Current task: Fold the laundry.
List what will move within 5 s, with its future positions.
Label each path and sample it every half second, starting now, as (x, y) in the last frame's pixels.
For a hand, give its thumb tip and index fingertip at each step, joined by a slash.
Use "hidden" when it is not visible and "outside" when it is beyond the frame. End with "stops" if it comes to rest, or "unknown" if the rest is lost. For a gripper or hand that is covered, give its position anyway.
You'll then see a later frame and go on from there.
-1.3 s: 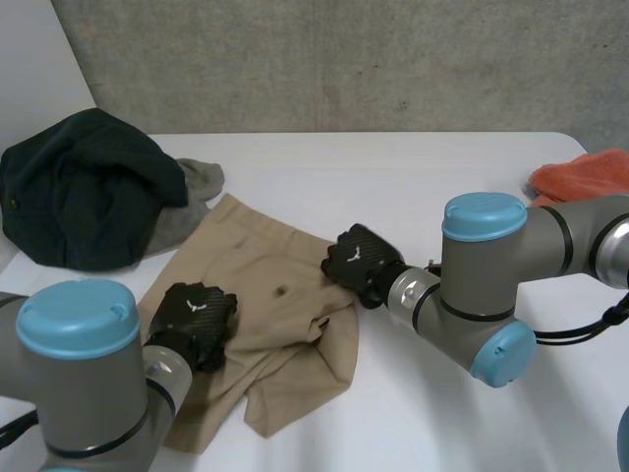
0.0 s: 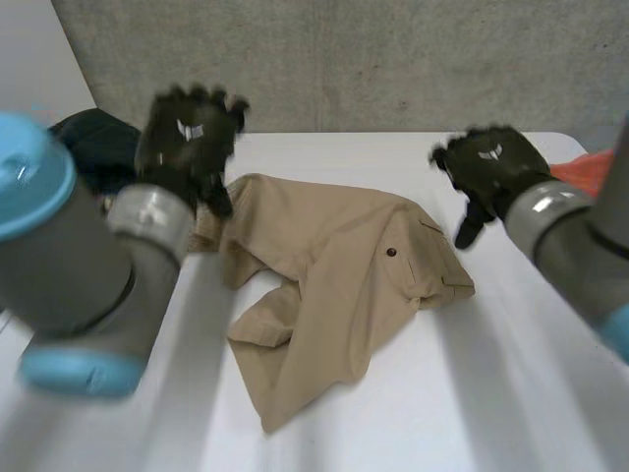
khaki shorts: (325, 270) (323, 269) (344, 195) (378, 147) (362, 260) (362, 260) (356, 248) (351, 250) (349, 299) (349, 238) (331, 134)
left robot hand: (226, 213)/(242, 103) (273, 363)/(295, 296) (225, 174)/(238, 138) (138, 0)/(152, 0) (221, 116)/(198, 16) (269, 352)/(282, 310) (291, 308)/(302, 272) (292, 287)/(305, 254) (228, 328)/(248, 289) (228, 282)/(243, 248) outside
right robot hand: (460, 244)/(433, 159) (453, 306)/(431, 272) (488, 156)/(474, 131) (550, 0)/(526, 0) (436, 187)/(430, 101) (494, 348)/(478, 329) (473, 308)/(458, 288) (471, 290)/(455, 271) (522, 332)/(497, 318) (478, 283)/(463, 265) outside

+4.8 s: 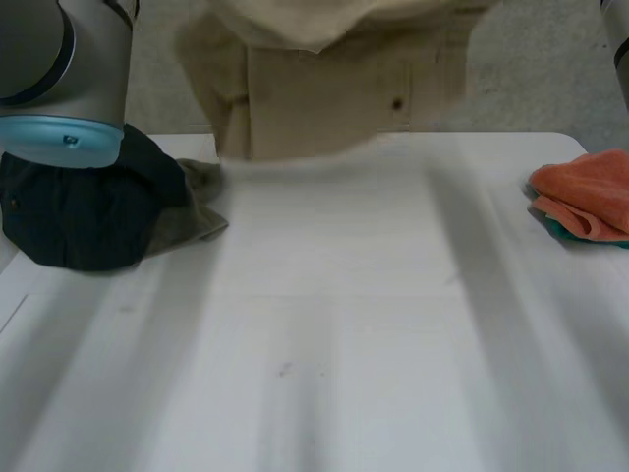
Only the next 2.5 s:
khaki shorts: (329, 54) (332, 238) (332, 238) (336, 233) (342, 231) (349, 240)
left robot hand: outside (225, 290)/(233, 261) (206, 348)/(216, 323) (218, 314)/(235, 269) (233, 272)/(250, 237) (216, 283)/(235, 252)
right robot hand: outside (441, 286)/(429, 271) (442, 299)/(431, 286) (444, 301)/(433, 288) (443, 305)/(432, 292) (459, 323)/(443, 310)

